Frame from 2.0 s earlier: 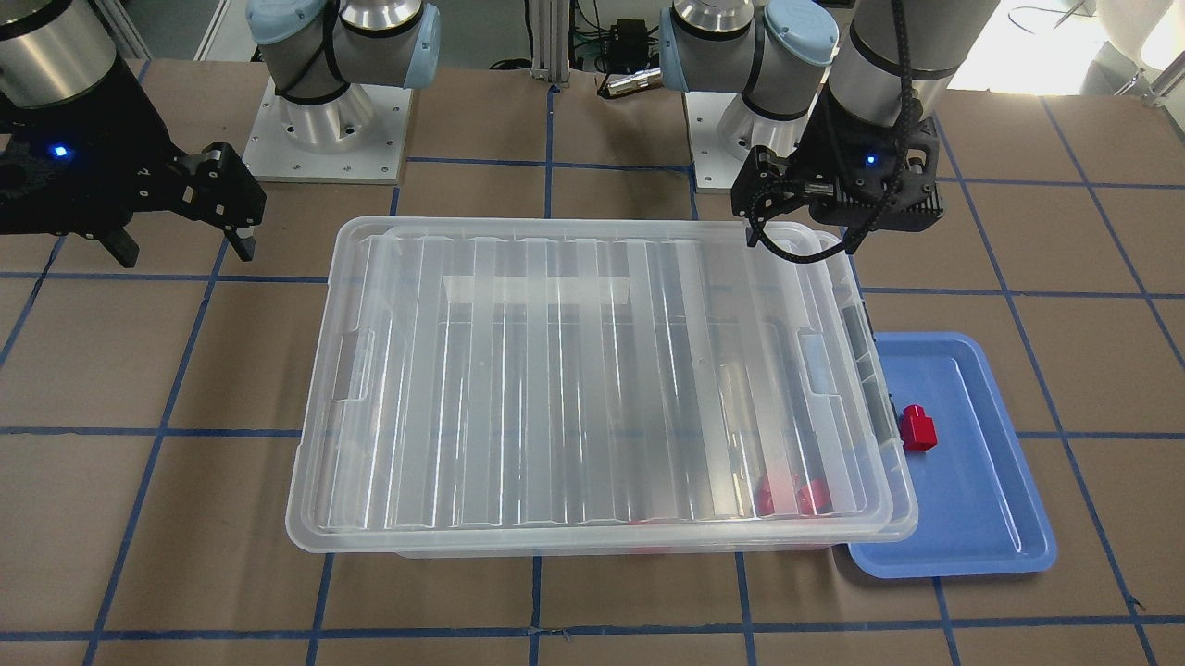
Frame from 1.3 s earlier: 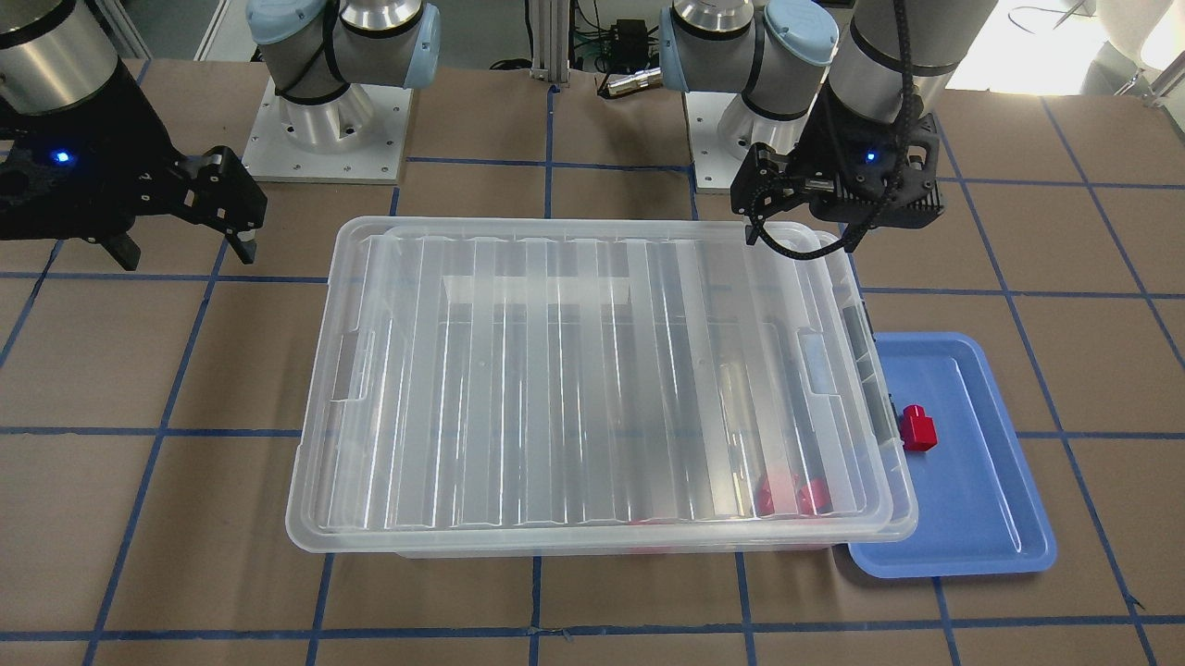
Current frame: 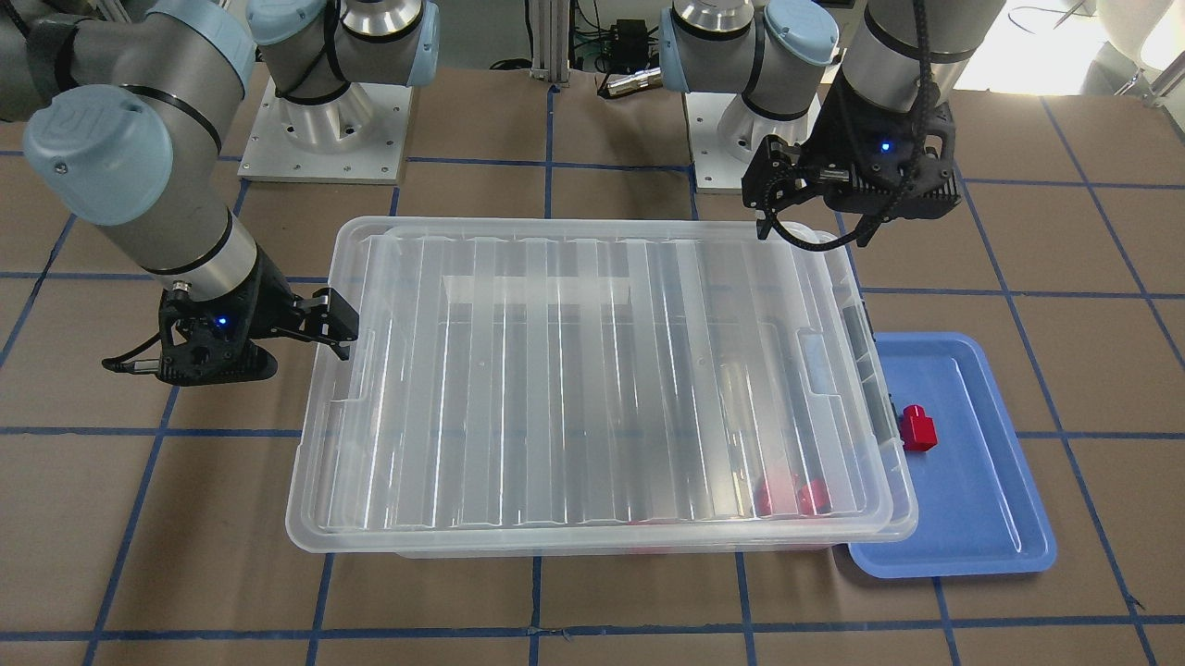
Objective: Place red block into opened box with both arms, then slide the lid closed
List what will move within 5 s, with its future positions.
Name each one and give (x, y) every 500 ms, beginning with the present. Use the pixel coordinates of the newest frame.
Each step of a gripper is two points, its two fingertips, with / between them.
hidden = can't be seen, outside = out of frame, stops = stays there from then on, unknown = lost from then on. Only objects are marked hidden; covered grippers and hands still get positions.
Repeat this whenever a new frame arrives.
clear plastic lid: (591, 377) (541, 377) (491, 377) (441, 377) (417, 376) (400, 376) stops
red block: (916, 429) (916, 429) (916, 429) (916, 429) (916, 429) (916, 429) (916, 429) (936, 427) (970, 424) (912, 408) (842, 390)
robot's left gripper: (852, 242)/(763, 236) (866, 243)/(777, 238) (942, 247)/(859, 252) (993, 284)/(922, 291) (1020, 386)/(952, 380) (991, 427)/(930, 420) (951, 427)/(897, 421) (932, 434)/(908, 431) (969, 428)/(945, 426) (954, 377)/(926, 373) (834, 352)/(805, 348)
robot's right gripper: (341, 351)/(261, 359) (320, 370)/(237, 375) (237, 375)/(149, 372) (185, 371)/(95, 370) (152, 364)/(60, 360) (139, 354)/(44, 347) (146, 277)/(42, 270) (276, 256)/(175, 250) (319, 259)/(221, 255) stops

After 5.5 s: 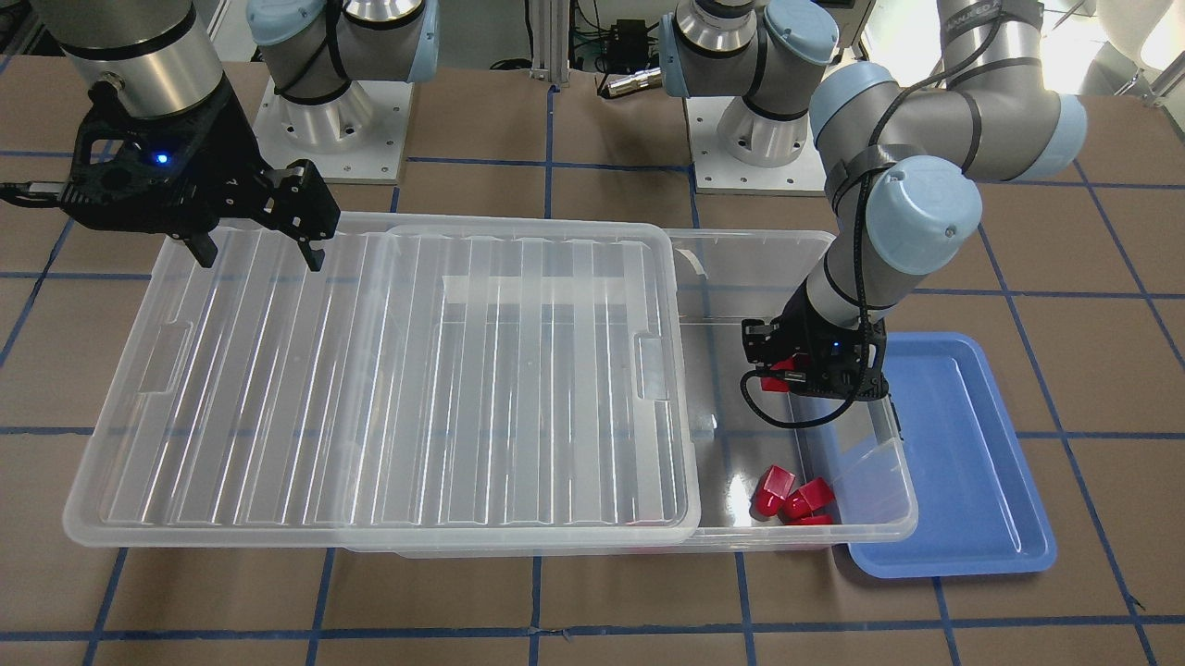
clear plastic lid: (400, 376) (400, 376) (400, 376) (400, 376) (400, 376) (415, 376) (473, 376) (532, 377) (568, 377) (594, 377) (594, 377)
red block: (779, 374) (764, 378) (751, 383) (743, 388) stops
robot's left gripper: (786, 372)/(760, 370) (768, 374)/(743, 373) (761, 384)/(737, 383) (781, 390)/(737, 387) (827, 346)/(752, 343) (836, 286)/(749, 279) (852, 255)/(761, 248) stops
robot's right gripper: (314, 263)/(216, 260) (296, 267)/(198, 262) (219, 273)/(118, 269) (47, 273)/outside (64, 327)/outside (114, 336)/(31, 340) (154, 345)/(74, 348) (243, 361)/(162, 362) (303, 361)/(220, 367) (309, 359)/(224, 366) (307, 292)/(207, 296)

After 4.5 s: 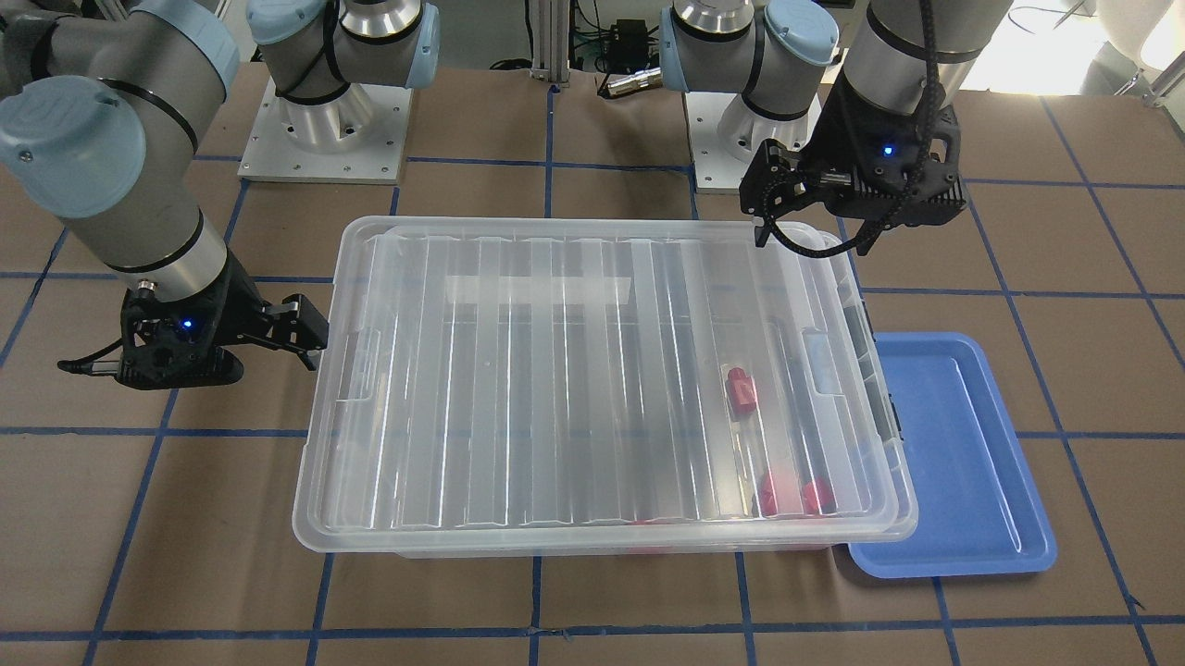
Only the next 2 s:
robot's right gripper: (310, 360)/(225, 367) (306, 297)/(207, 301) (330, 241)/(226, 245) (338, 251)/(236, 255) (339, 253)/(237, 257)

